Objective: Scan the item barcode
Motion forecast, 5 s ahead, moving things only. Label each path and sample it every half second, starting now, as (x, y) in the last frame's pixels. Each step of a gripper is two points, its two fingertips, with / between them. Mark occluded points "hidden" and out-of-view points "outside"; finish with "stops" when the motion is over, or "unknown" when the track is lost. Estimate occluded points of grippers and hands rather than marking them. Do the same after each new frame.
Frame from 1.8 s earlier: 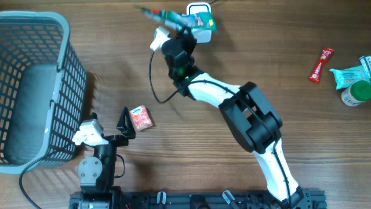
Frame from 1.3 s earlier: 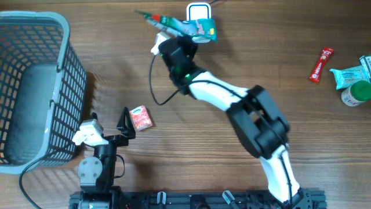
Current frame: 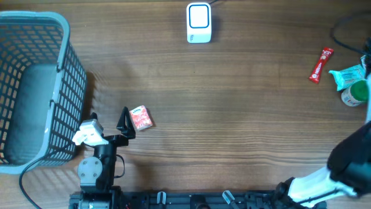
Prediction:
small red tissue pack: (141, 118) (140, 118) (146, 119) (173, 123) (174, 123) (174, 123) (174, 123) (175, 123) (180, 120) (185, 118) (188, 116)
robot's left gripper: (96, 113)/(123, 108) (96, 113)/(123, 108) (96, 113)/(123, 108) (109, 110)/(137, 112) (109, 111)/(137, 112) (101, 112)/(129, 110) (98, 112)/(125, 109) stops
robot's right gripper: outside (155, 100)/(174, 98) (143, 122)/(144, 122) (176, 130)/(186, 108) (169, 123)/(182, 102) (155, 115)/(176, 98) (135, 115)/(156, 98) (173, 92)/(199, 91) (170, 116)/(191, 130) (180, 127)/(181, 127) (191, 100)/(215, 90)

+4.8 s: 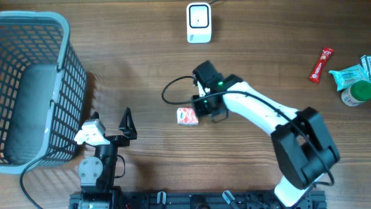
small red tissue pack: (188, 116) (188, 116) hidden (210, 100) (210, 100) (206, 110) (198, 126) (190, 139) (183, 136) (176, 133) (184, 97)
robot's right gripper: (197, 111)/(205, 110) (174, 93)/(176, 93) (198, 132)/(198, 132) (199, 95)/(221, 94) (203, 92)/(220, 94) (208, 100)/(211, 100) (190, 88)/(189, 86) (193, 89)/(202, 89) (186, 134)/(201, 136) (188, 149)/(189, 149) (186, 113)/(186, 113)

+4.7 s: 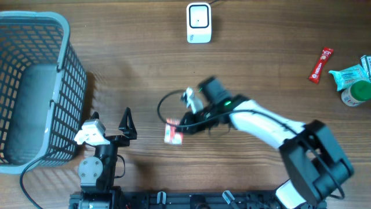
small red tissue pack: (173, 132) (191, 74) (209, 16) (208, 11) (225, 19) (300, 85) (317, 97) stops
robot's right gripper: (177, 130)/(178, 130) (184, 103)/(184, 102) (214, 16)/(215, 15) (215, 10)/(215, 9) (218, 17)/(218, 16) (304, 83)/(305, 83) (302, 56)/(330, 73) (309, 33)/(349, 36) (279, 103)/(313, 97) (269, 106)/(298, 106) (269, 106)/(297, 106)

